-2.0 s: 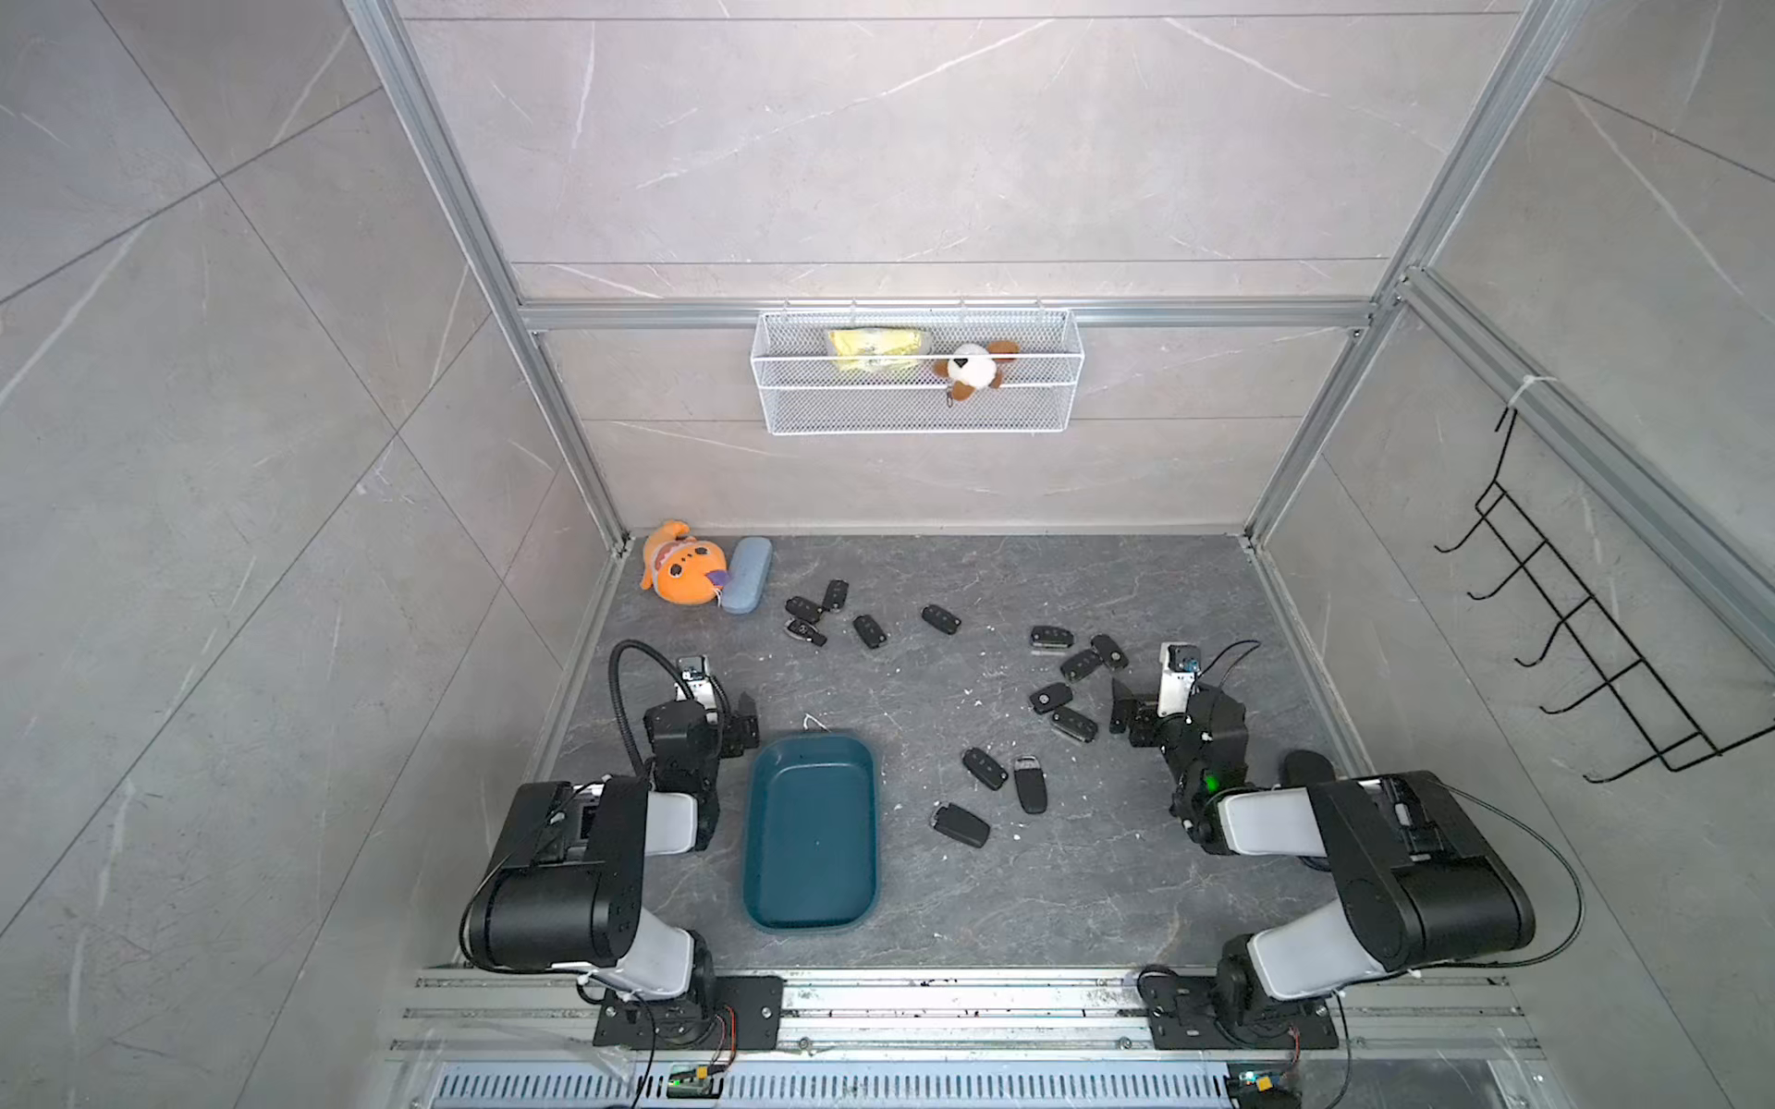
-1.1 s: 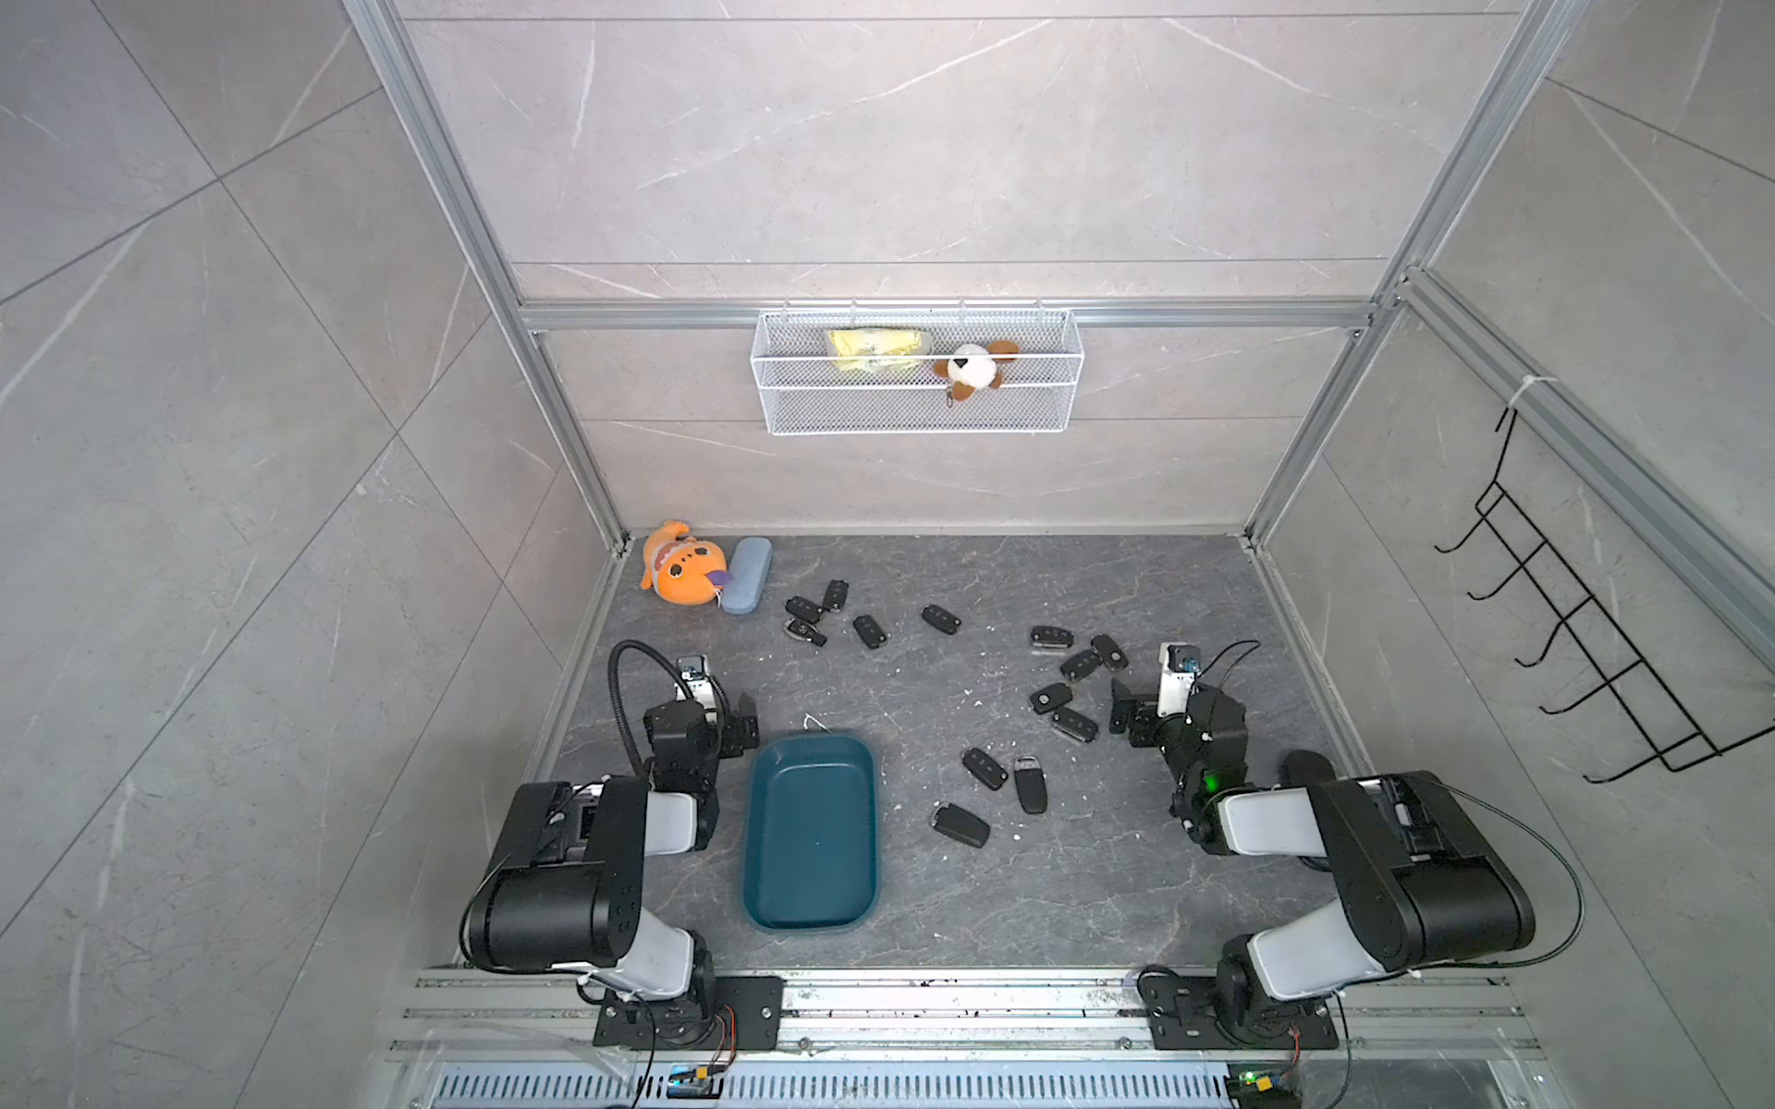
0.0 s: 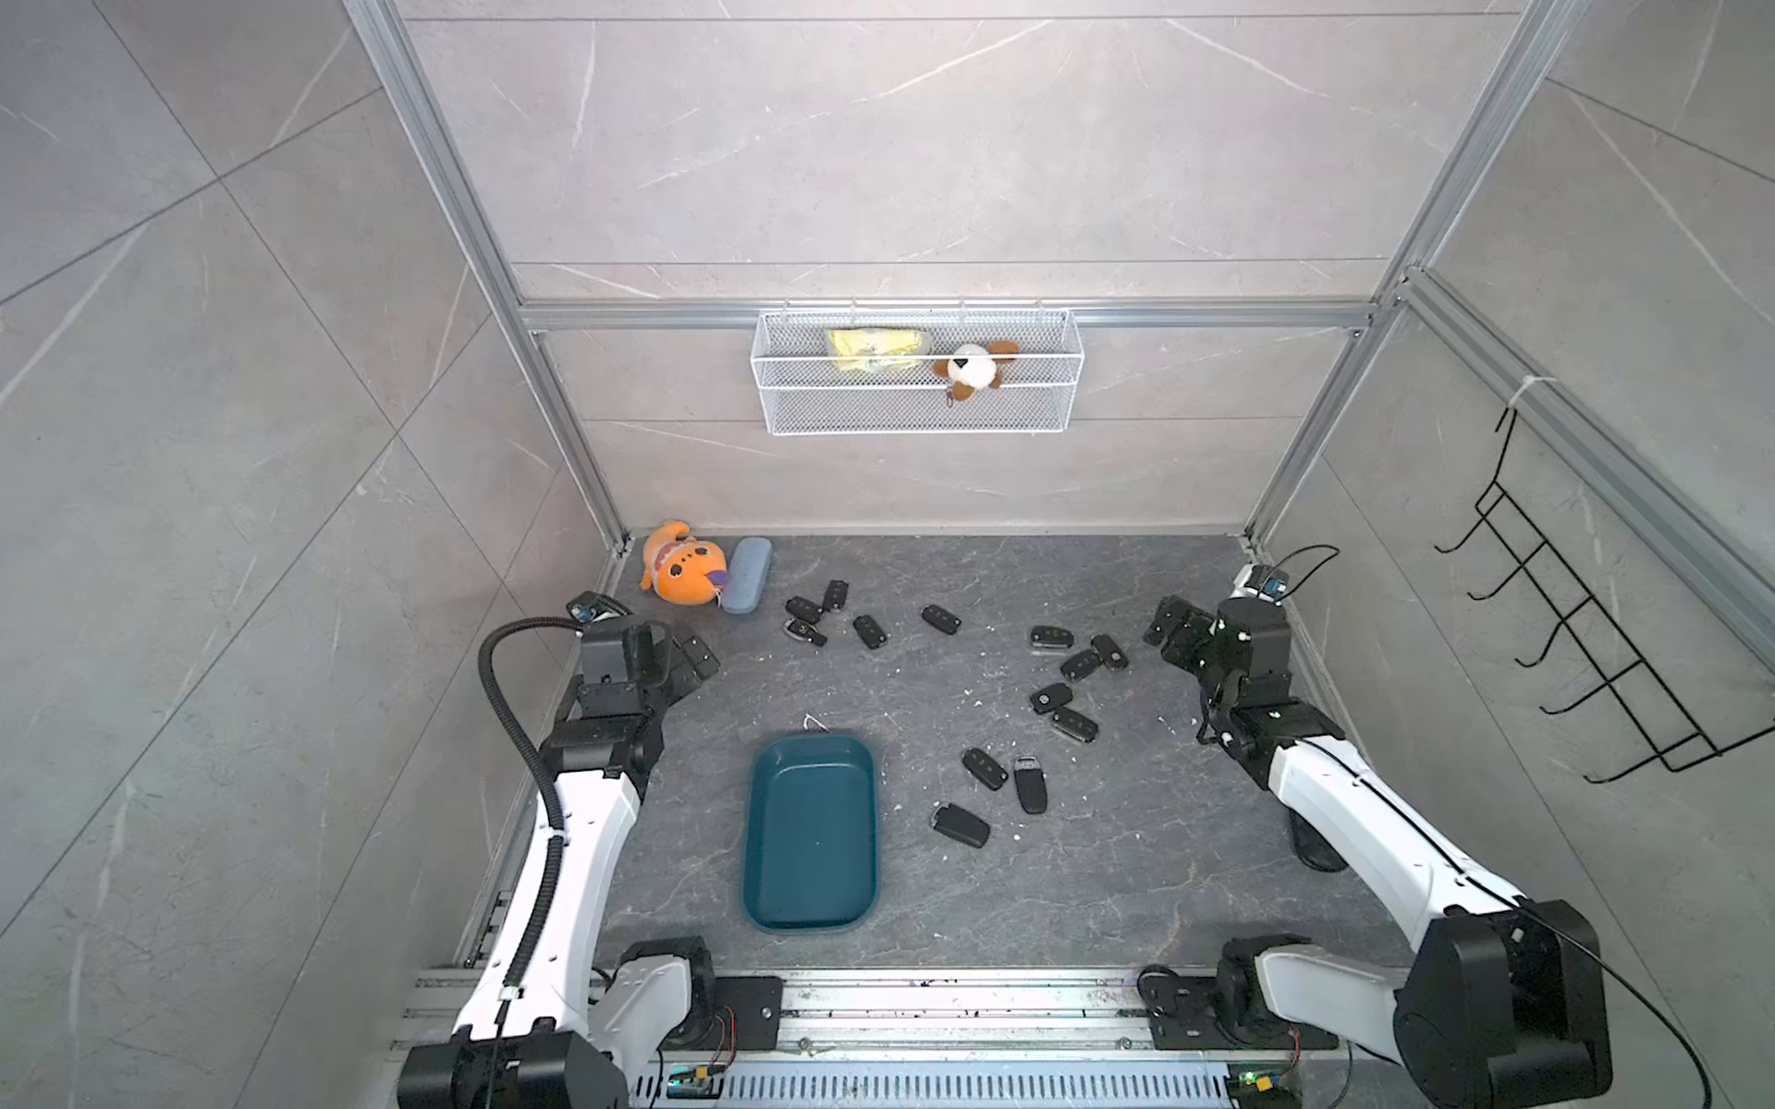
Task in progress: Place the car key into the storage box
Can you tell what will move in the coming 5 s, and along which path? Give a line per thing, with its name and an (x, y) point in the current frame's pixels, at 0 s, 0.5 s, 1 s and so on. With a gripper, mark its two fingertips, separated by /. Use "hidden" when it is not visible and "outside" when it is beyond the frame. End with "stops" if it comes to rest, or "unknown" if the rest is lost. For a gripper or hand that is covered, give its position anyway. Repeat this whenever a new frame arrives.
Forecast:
teal storage box: (810, 829) (810, 829) (816, 825) (840, 796) (864, 763) stops
black car key 1: (982, 768) (982, 768) (982, 768) (982, 768) (982, 768) (982, 768) (982, 768) (982, 768) (980, 764) (959, 743) (899, 732)
robot's left gripper: (628, 681)/(693, 639) (739, 760)/(806, 730) (790, 790)/(858, 773) (826, 745)/(890, 733) (843, 709)/(905, 695) (843, 709)/(906, 693) (824, 688)/(891, 670) (793, 705)/(861, 684) (785, 705)/(855, 686) (776, 700)/(846, 681) (745, 714)/(817, 690)
robot's right gripper: (1163, 601)/(1226, 633) (1078, 641)/(1131, 662) (1046, 668)/(1099, 683) (1049, 671)/(1103, 686) (1035, 684)/(1091, 696) (1017, 743)/(1067, 744) (996, 783)/(1040, 776) (967, 769)/(1002, 760) (974, 775)/(995, 769) (950, 734)/(971, 731) (883, 723)/(905, 720)

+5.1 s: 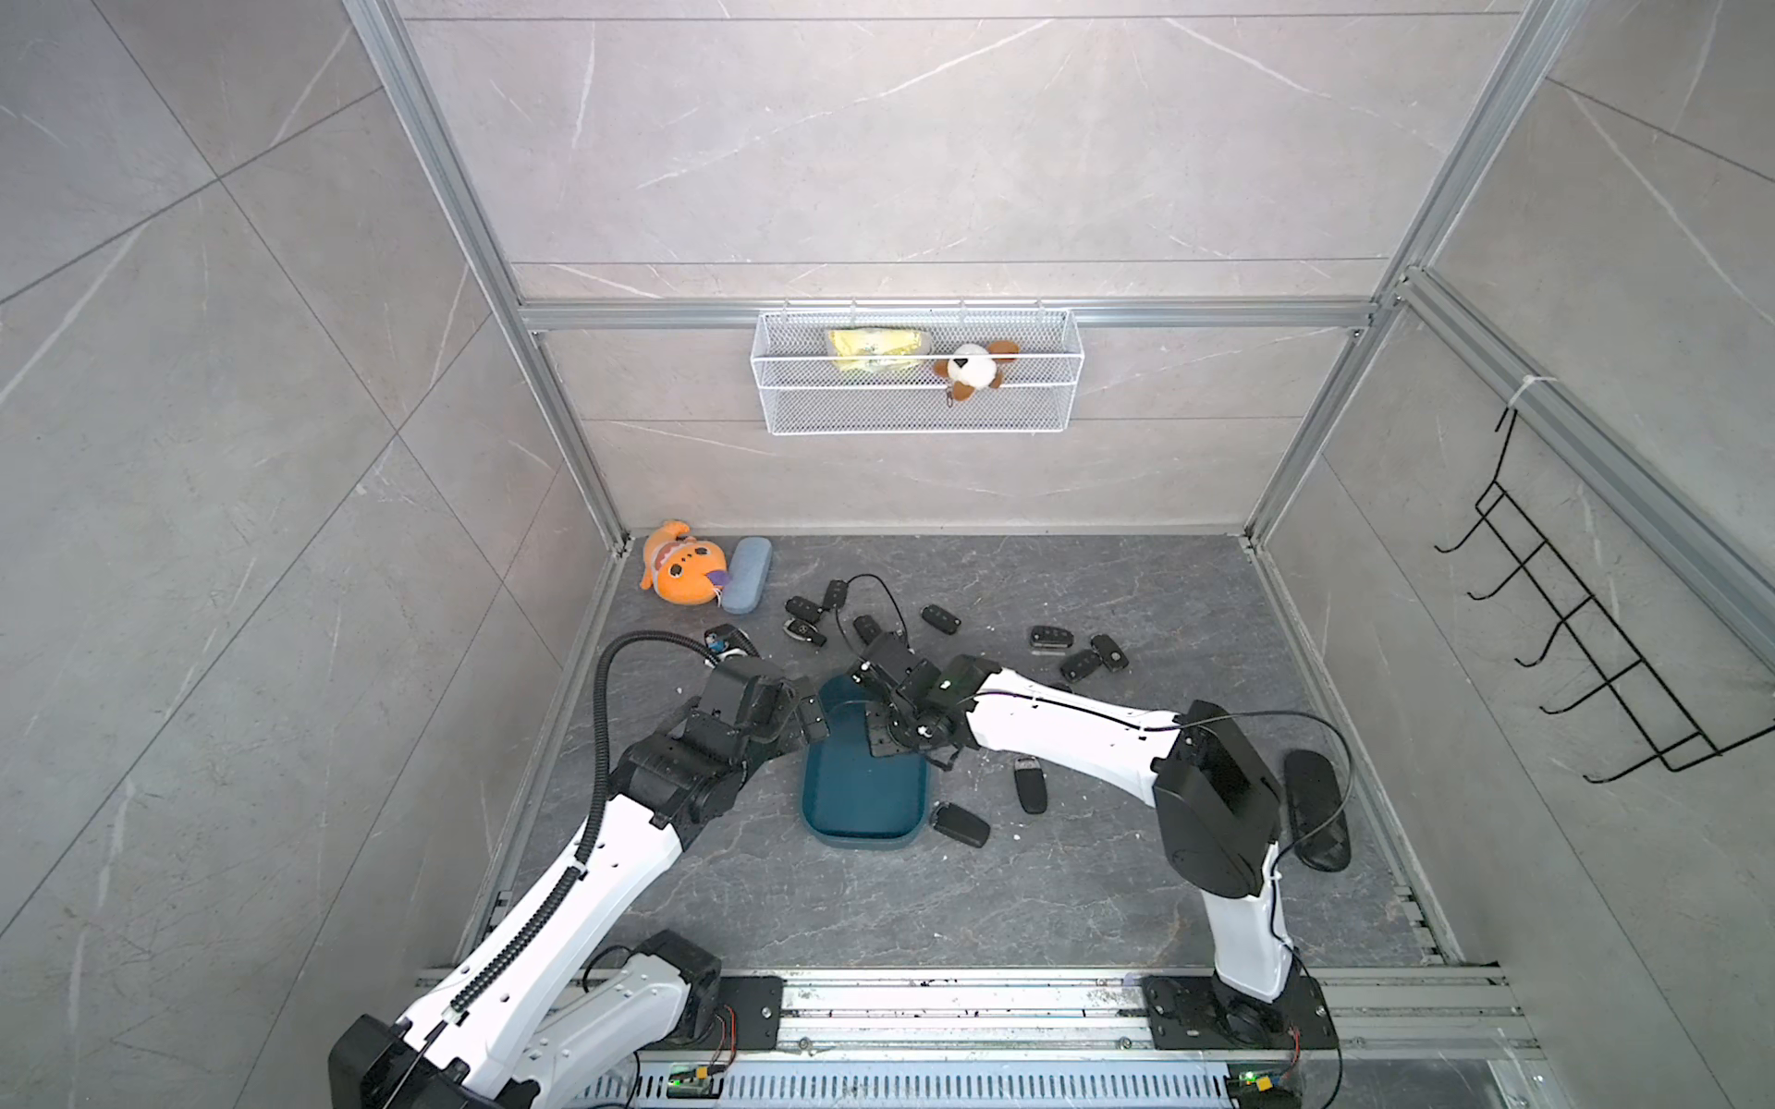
teal storage box: (868, 757) (873, 758) (906, 767) (969, 772) (993, 771) stops
black car key 1: (887, 729) (886, 738) (920, 756) (985, 765) (1008, 753) (1005, 738) stops
black car key 5: (960, 823) (961, 823) (992, 822) (1049, 817) (1071, 815) stops
black car key 6: (1029, 787) (1029, 787) (1035, 786) (1052, 768) stops
robot's left gripper: (741, 720)/(813, 695) (730, 736)/(801, 710) (729, 743)/(800, 715) (746, 742)/(816, 716) (758, 740)/(827, 715) (766, 741)/(835, 718) (772, 735)/(840, 712) (795, 701)/(861, 680) (830, 645)/(884, 632) (841, 628)/(880, 619) (848, 633)/(878, 628)
robot's right gripper: (878, 733)/(900, 730) (876, 728)/(898, 727) (920, 769)/(942, 768) (998, 776)/(1021, 777) (989, 756)/(1012, 757) (994, 739)/(1016, 740) (985, 736)/(1023, 739) (965, 700)/(1031, 708) (974, 692)/(1037, 700) stops

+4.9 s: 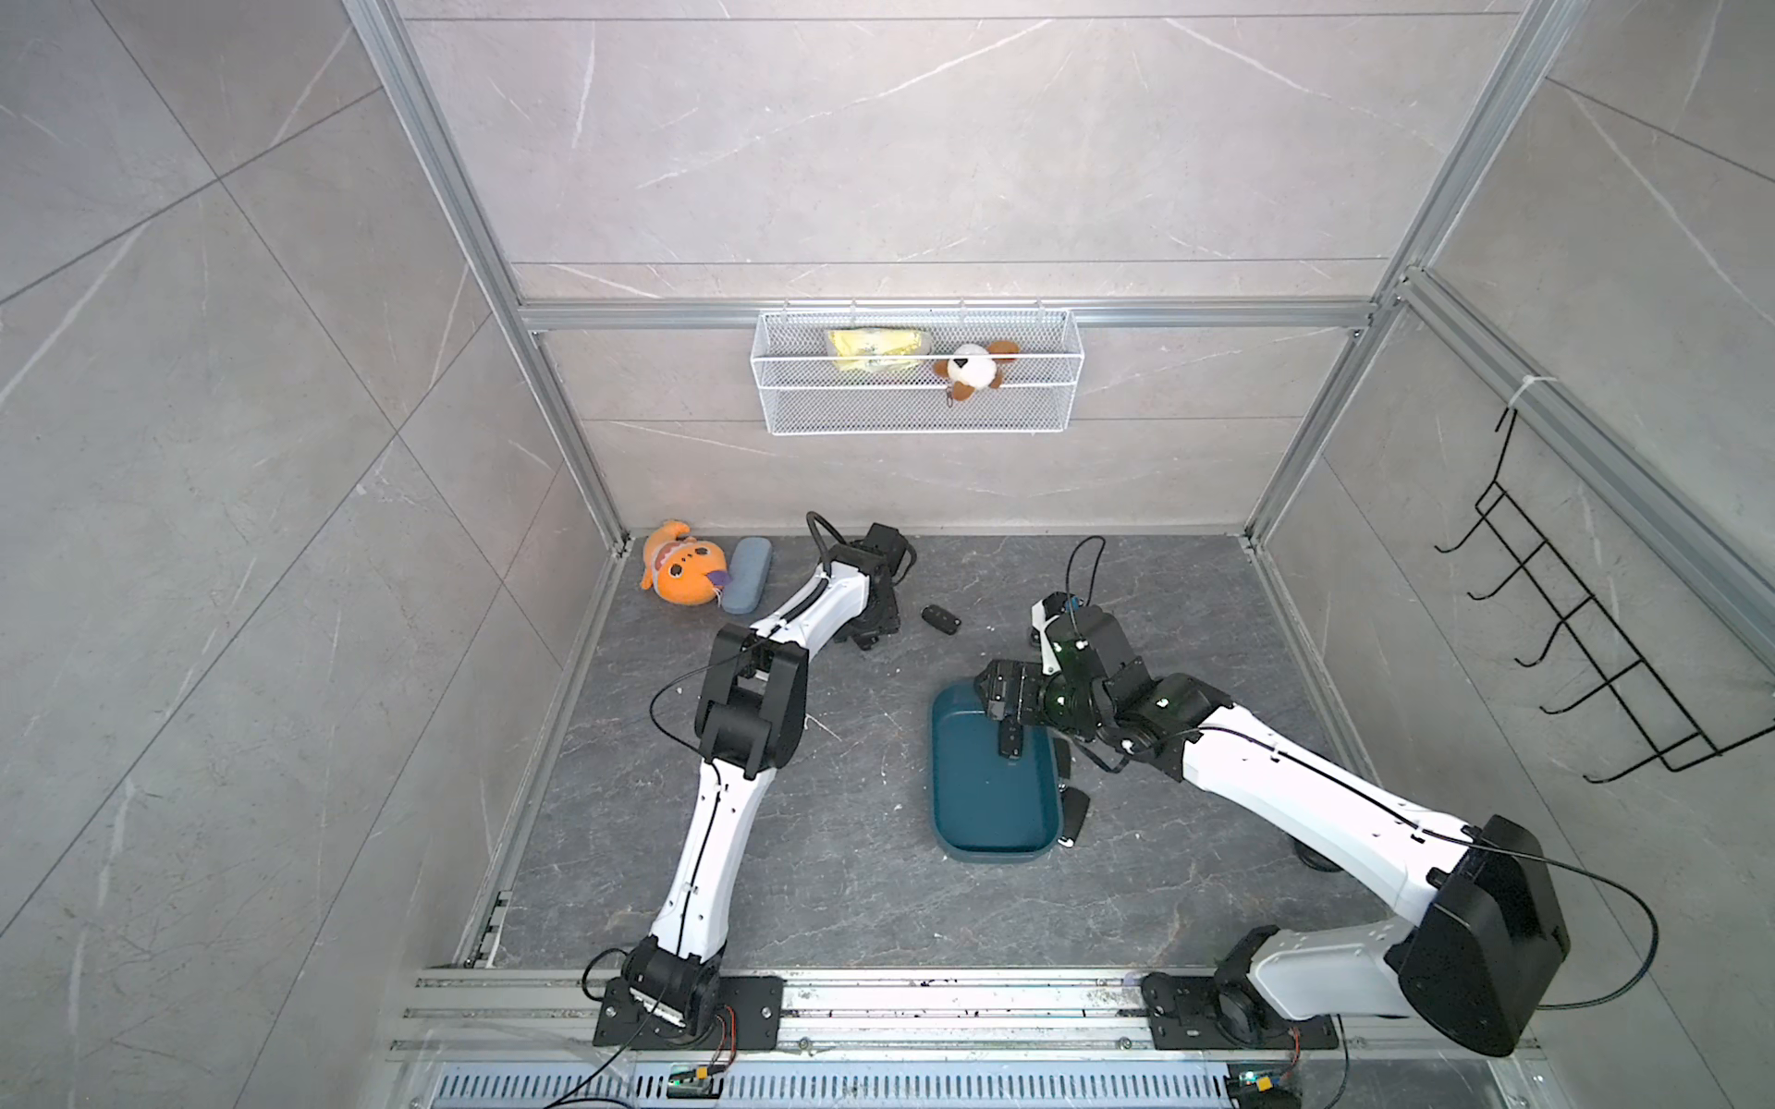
black car key 2: (865, 632) (862, 632) (872, 649) (915, 678) (957, 713) (971, 721) (985, 729) stops
robot's left gripper: (847, 632)/(879, 627) (854, 634)/(873, 631) (854, 650)/(873, 647) (906, 673)/(929, 671) (951, 714)/(975, 714) (969, 728)/(992, 728) (978, 732)/(1000, 732) (980, 731)/(1009, 731) (971, 728)/(1010, 728) (945, 700)/(1015, 700) (910, 692)/(981, 690)
robot's right gripper: (976, 684)/(1038, 690) (978, 688)/(1041, 694) (983, 701)/(1046, 707) (998, 719)/(1061, 724) (1026, 731)/(1093, 736) (1039, 739)/(1107, 745) (1044, 742)/(1112, 748) (1045, 742)/(1113, 748) (1054, 735)/(1125, 742) (1067, 730)/(1127, 736) (1075, 728)/(1128, 738)

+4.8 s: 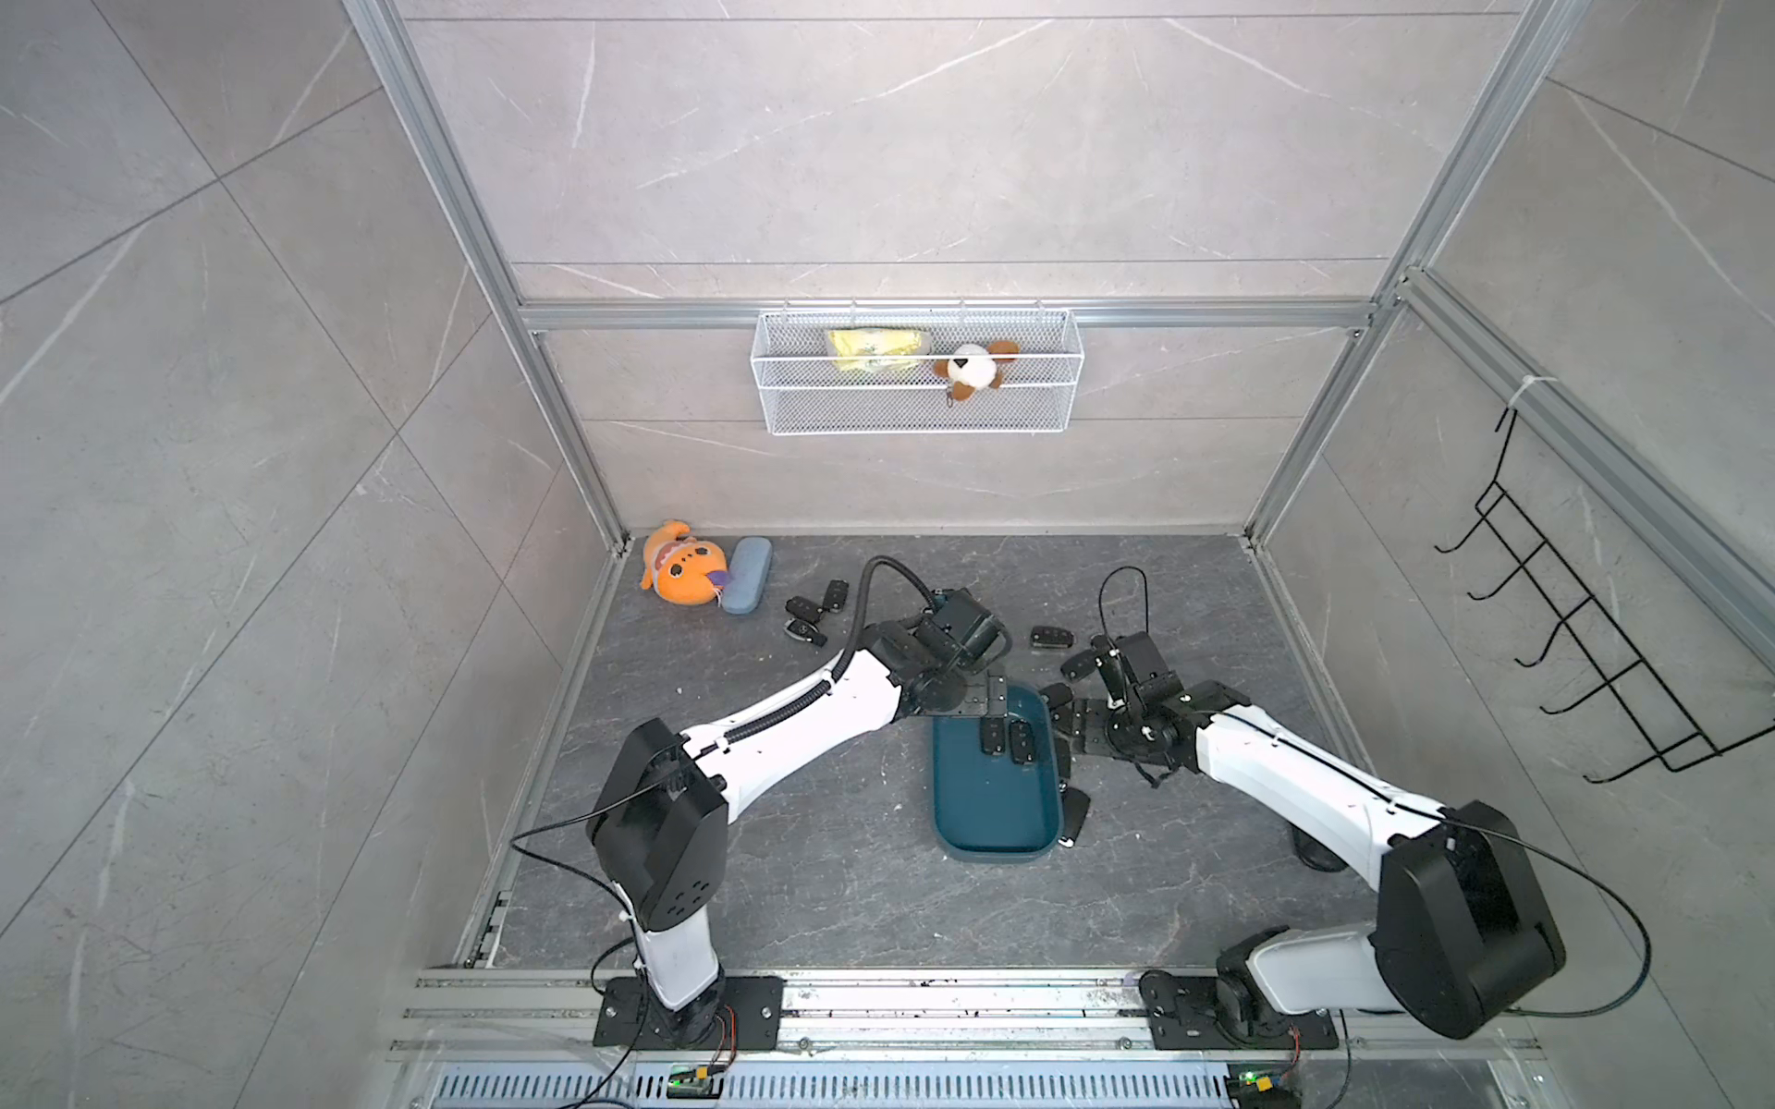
black car key 3: (1073, 724) (1073, 724) (1073, 724) (1073, 724) (1084, 715) (1021, 719) (975, 723) stops
robot's left gripper: (922, 694)/(993, 692) (901, 692)/(972, 689) (896, 686)/(967, 683) (894, 686)/(965, 681) (892, 686)/(963, 681) (870, 694)/(941, 688) (841, 699)/(913, 688) (833, 701)/(905, 690) (833, 701)/(906, 690) (833, 700)/(906, 688) (846, 690)/(916, 681)
robot's right gripper: (1074, 731)/(1128, 739) (1063, 728)/(1118, 736) (1060, 724)/(1109, 729) (1072, 724)/(1093, 727) (1077, 713)/(1100, 718) (997, 705)/(1019, 707) (954, 724)/(976, 725) (958, 723)/(980, 724) (958, 723)/(988, 723) (956, 716)/(990, 718) (959, 681)/(1026, 685)

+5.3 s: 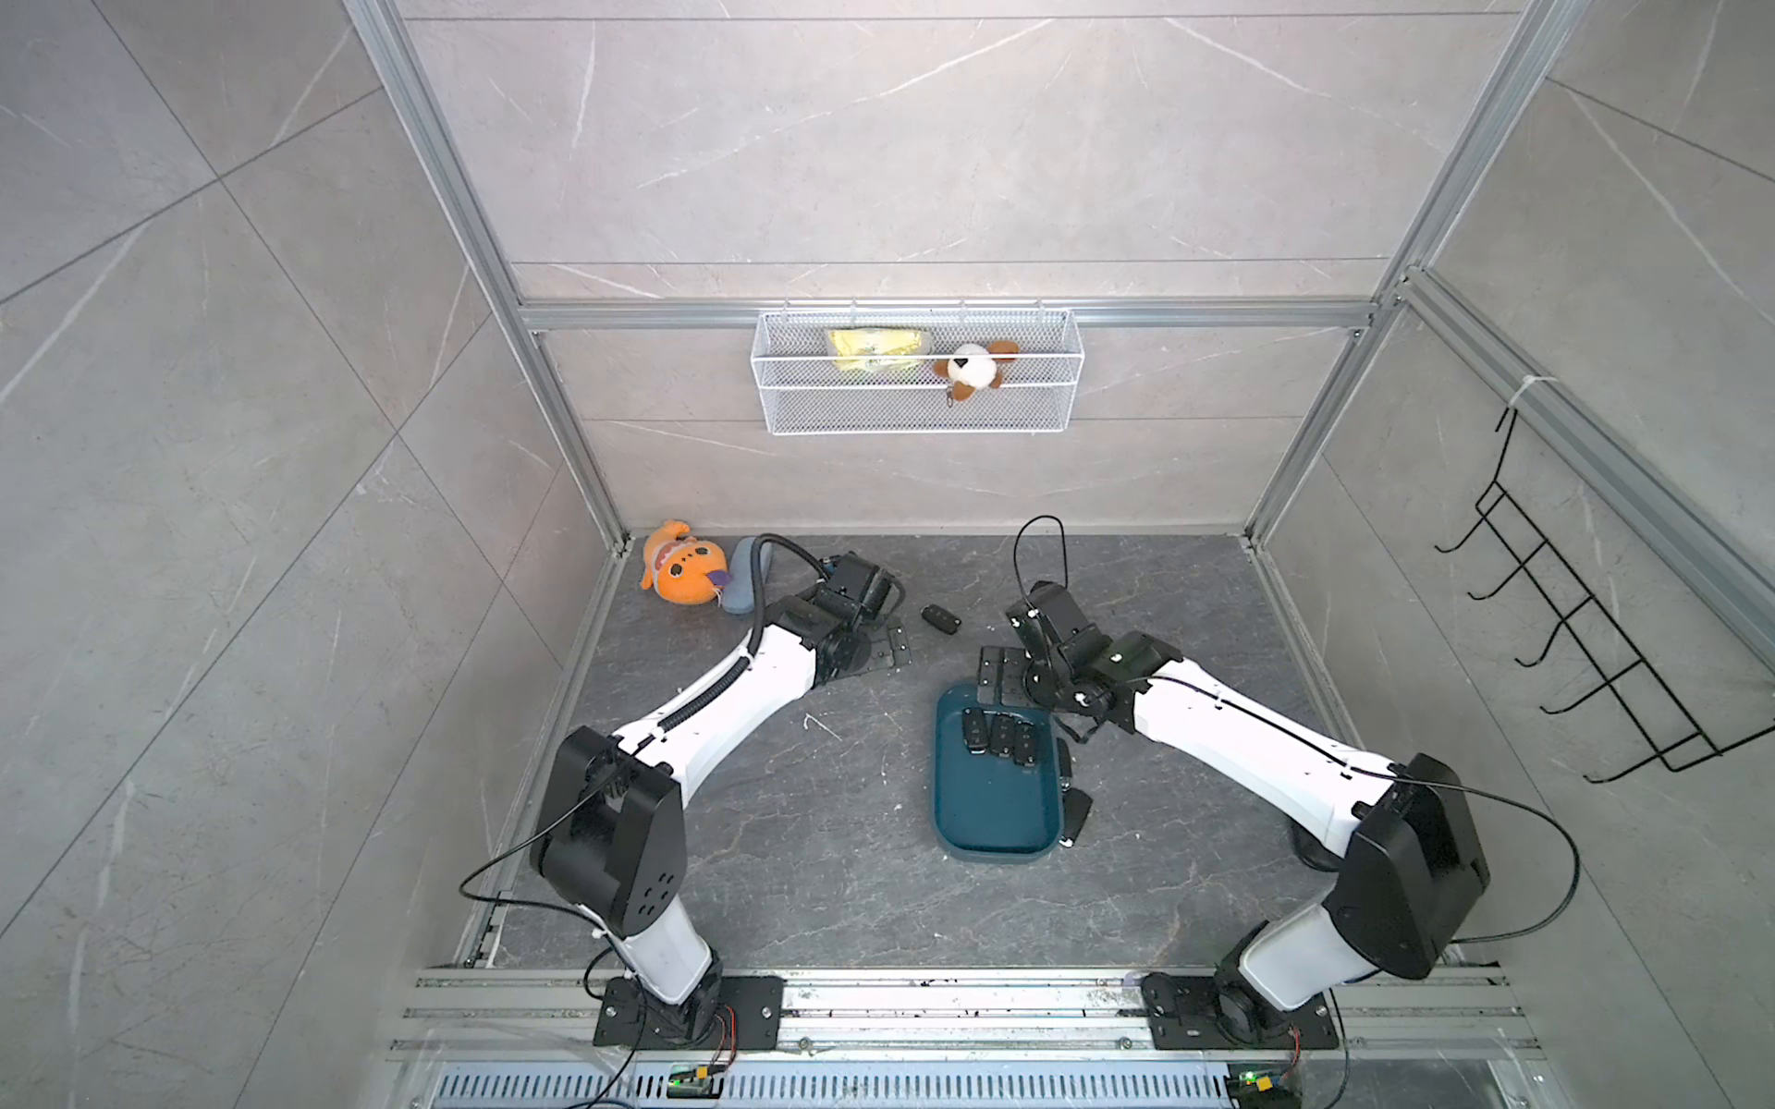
black car key 4: (940, 618) (940, 618) (940, 618) (940, 618) (940, 618) (935, 621) (914, 649) (891, 681) (872, 707) (870, 704) (894, 710)
robot's left gripper: (827, 661)/(892, 645) (863, 610)/(922, 598) (908, 603)/(960, 594) (914, 612)/(965, 611) (904, 614)/(954, 618) (908, 616)/(946, 618) (919, 618)/(939, 619) (883, 673)/(905, 674) (863, 707)/(891, 706) (865, 709)/(886, 708) (882, 702)/(905, 700)
robot's right gripper: (979, 677)/(1047, 684) (992, 669)/(1060, 677) (1009, 672)/(1077, 680) (1016, 685)/(1084, 693) (1016, 688)/(1084, 698) (1015, 689)/(1084, 699) (1014, 690)/(1082, 700) (987, 695)/(1051, 704) (963, 692)/(1023, 701) (961, 692)/(1021, 700) (976, 706)/(1036, 714)

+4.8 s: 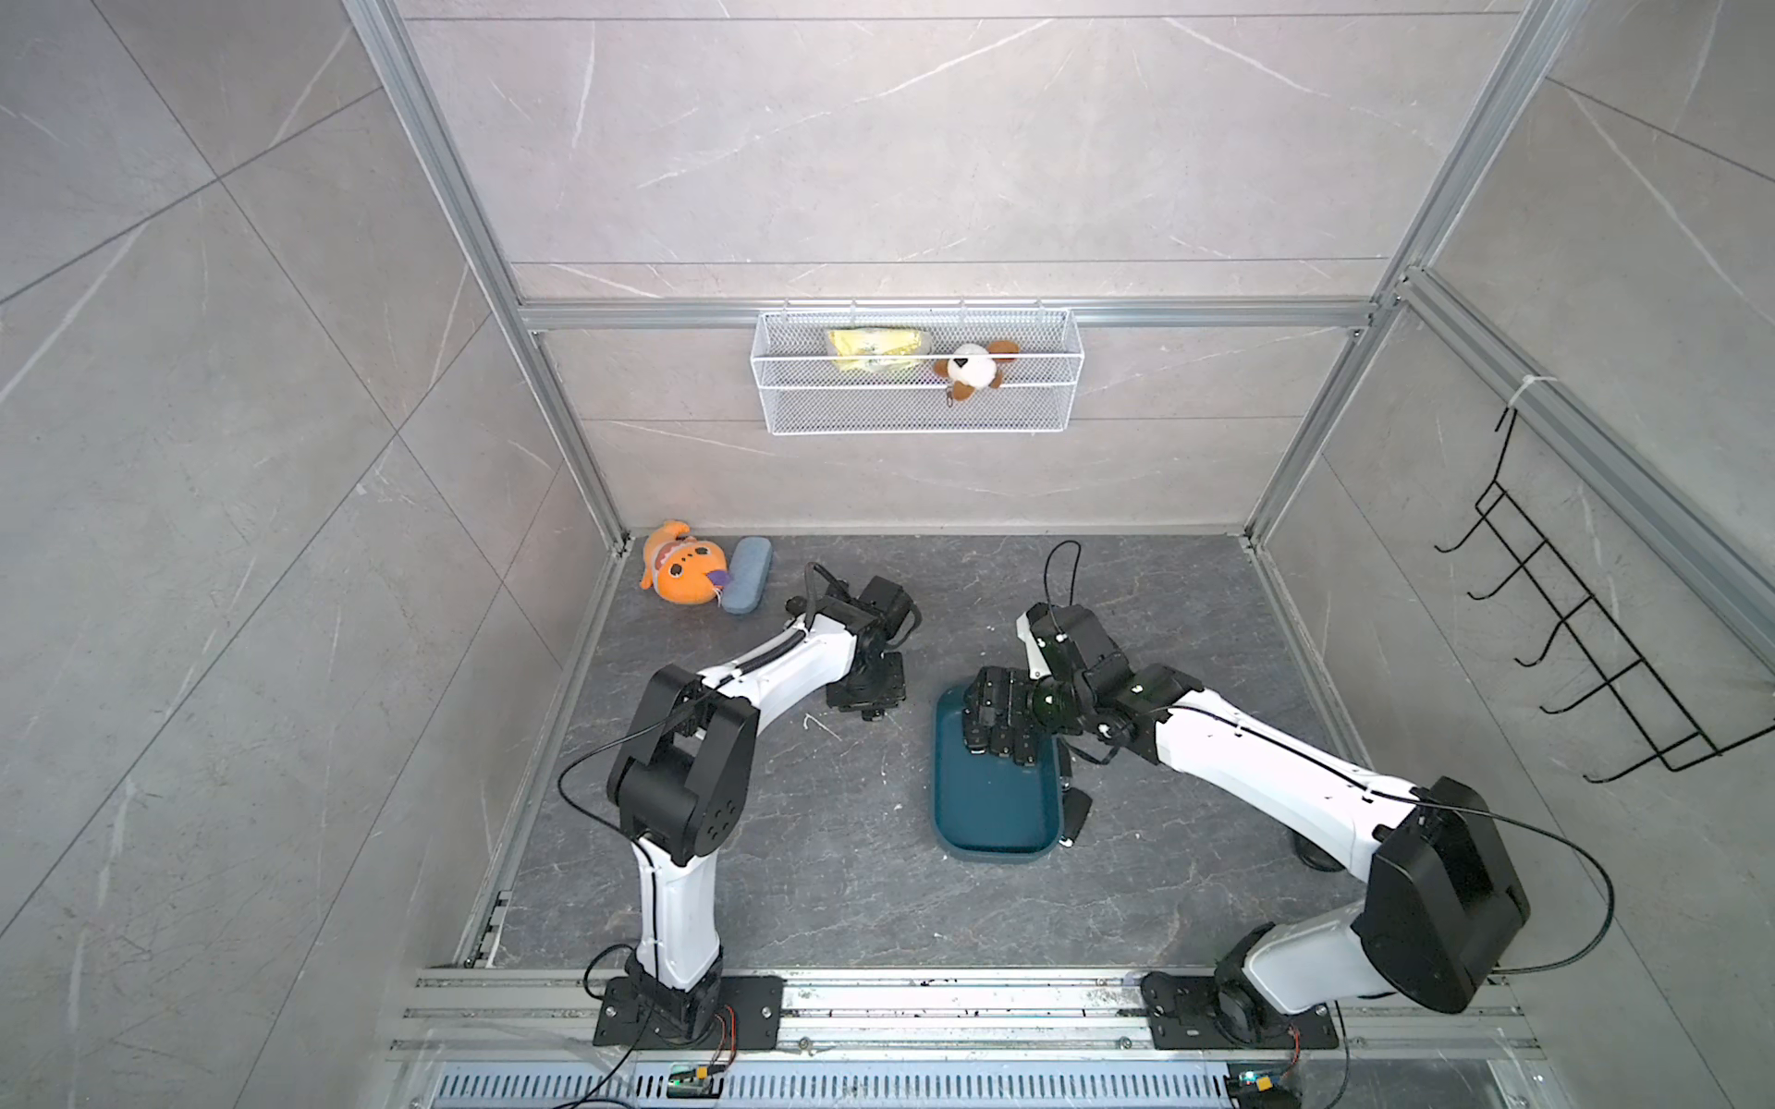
black car key 4: (868, 701) (923, 720) (956, 728) (960, 731) (953, 734) stops
robot's left gripper: (863, 704)/(886, 701) (916, 717)/(940, 716) (954, 720)/(978, 720) (949, 720)/(972, 722) (944, 724)/(970, 727) (943, 724)/(970, 727) (936, 709)/(981, 713) (915, 682)/(986, 682) (902, 675)/(972, 671) (888, 669)/(957, 661) (891, 668)/(959, 660)
robot's right gripper: (966, 698)/(1025, 706) (996, 713)/(1057, 721) (1031, 723)/(1094, 734) (1037, 724)/(1100, 735) (1037, 725)/(1100, 736) (1036, 726)/(1100, 737) (1040, 713)/(1104, 728) (1044, 669)/(1108, 688) (1047, 676)/(1098, 699) (1038, 690)/(1077, 711) (1045, 698)/(1063, 708)

